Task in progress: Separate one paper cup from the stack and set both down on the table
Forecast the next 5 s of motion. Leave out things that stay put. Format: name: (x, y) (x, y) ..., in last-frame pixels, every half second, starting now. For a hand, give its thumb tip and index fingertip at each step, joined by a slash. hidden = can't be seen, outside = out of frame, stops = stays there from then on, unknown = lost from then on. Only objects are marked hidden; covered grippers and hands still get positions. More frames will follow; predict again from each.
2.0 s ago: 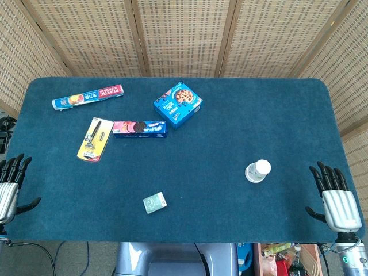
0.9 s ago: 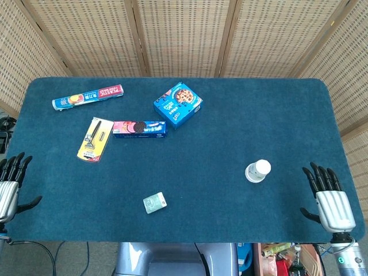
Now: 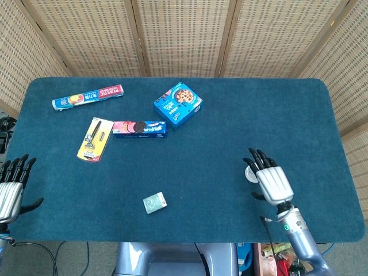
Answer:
stack of white paper cups: (258, 171) (258, 171) (258, 171) (258, 171) (259, 174) (255, 175) (240, 169) (224, 161) (204, 148) (191, 136) (179, 131)
white paper cup with green leaf print: (256, 172) (256, 172) (256, 172) (256, 172) (258, 175) (254, 175) (239, 170) (222, 161) (202, 148) (189, 138) (177, 132)
left robot hand: (43, 198)/(35, 158) (44, 199)/(37, 159) (46, 199)/(40, 159) (47, 199)/(41, 159) (48, 199)/(42, 159) (49, 199)/(43, 159) (52, 198)/(46, 159) (58, 192)/(51, 153) (80, 181)/(72, 141) (112, 172)/(103, 132) (130, 170)/(120, 131)
right robot hand: (252, 193)/(243, 159) (252, 184)/(245, 151) (253, 182)/(248, 153) (254, 183)/(249, 157) (249, 181)/(252, 170) (243, 180)/(248, 172) (231, 171)/(240, 163) (215, 159)/(226, 152) (195, 145)/(207, 137) (183, 132)/(195, 125) (171, 127)/(183, 120)

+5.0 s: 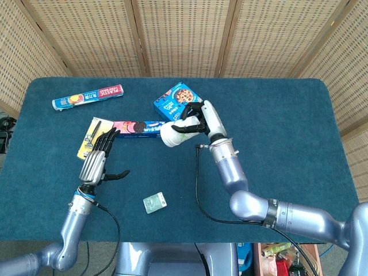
stack of white paper cups: (179, 131) (175, 133) (170, 137) (167, 140) (167, 143) (167, 144) (168, 144) (169, 145) (171, 145) (173, 144) (175, 143)
white paper cup with green leaf print: (177, 132) (173, 135) (168, 138) (165, 141) (165, 144) (165, 145) (166, 146) (167, 146) (169, 146) (171, 146) (173, 144)
left robot hand: (129, 171)/(120, 131) (138, 166)/(128, 135) (142, 163)/(135, 143) (148, 161)/(141, 150) (154, 160)/(146, 152) (160, 161)/(151, 152) (163, 160)/(153, 150) (165, 160)/(154, 150) (167, 159)/(156, 150) (169, 158)/(158, 151) (168, 158)/(160, 157)
right robot hand: (171, 126)/(183, 120) (167, 129)/(178, 122) (161, 133)/(173, 126) (158, 136)/(170, 129) (158, 139)/(170, 132) (158, 140)/(170, 132) (159, 141)/(171, 134) (160, 142)/(172, 135) (162, 142)/(173, 135) (165, 141)/(176, 134) (167, 139)/(178, 132)

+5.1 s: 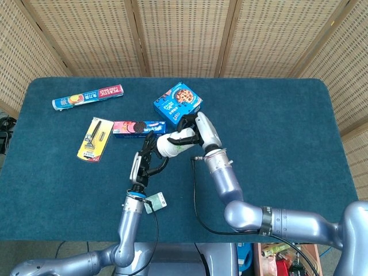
stack of white paper cups: (175, 143) (175, 142) (176, 143) (176, 143) (177, 143) (180, 143) (187, 142) (194, 142) (204, 147) (218, 154) (229, 158)
white paper cup with green leaf print: (173, 144) (173, 143) (174, 144) (174, 144) (174, 144) (172, 144) (167, 143) (157, 148) (146, 150) (134, 155) (127, 162)
left robot hand: (168, 158)/(161, 158) (167, 156)/(162, 157) (169, 157)/(164, 156) (170, 157)/(166, 155) (170, 157)/(166, 155) (166, 157)/(163, 154) (157, 154)/(155, 151) (143, 155)/(142, 151) (131, 155)/(132, 152) (122, 158)/(124, 155) (118, 165)/(121, 161)
right robot hand: (167, 139)/(179, 132) (167, 139)/(179, 132) (168, 140)/(179, 133) (168, 139)/(180, 133) (170, 139)/(181, 133) (172, 139)/(184, 133) (178, 137)/(190, 131) (184, 137)/(197, 132) (195, 142)/(208, 137) (209, 151)/(221, 145) (221, 156)/(231, 150)

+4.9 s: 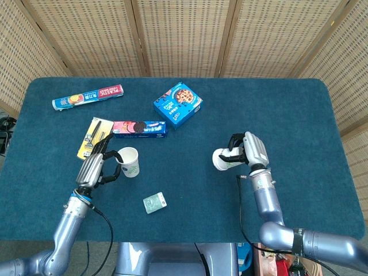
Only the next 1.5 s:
stack of white paper cups: (228, 158) (234, 159) (202, 169) (198, 173)
white paper cup with green leaf print: (129, 162) (122, 164) (115, 156) (112, 156)
left robot hand: (120, 164)/(122, 162) (111, 166)/(117, 156) (101, 174)/(99, 141) (79, 198)/(75, 156)
right robot hand: (219, 155)/(230, 150) (228, 161)/(233, 151) (235, 170)/(234, 144) (256, 186)/(255, 146)

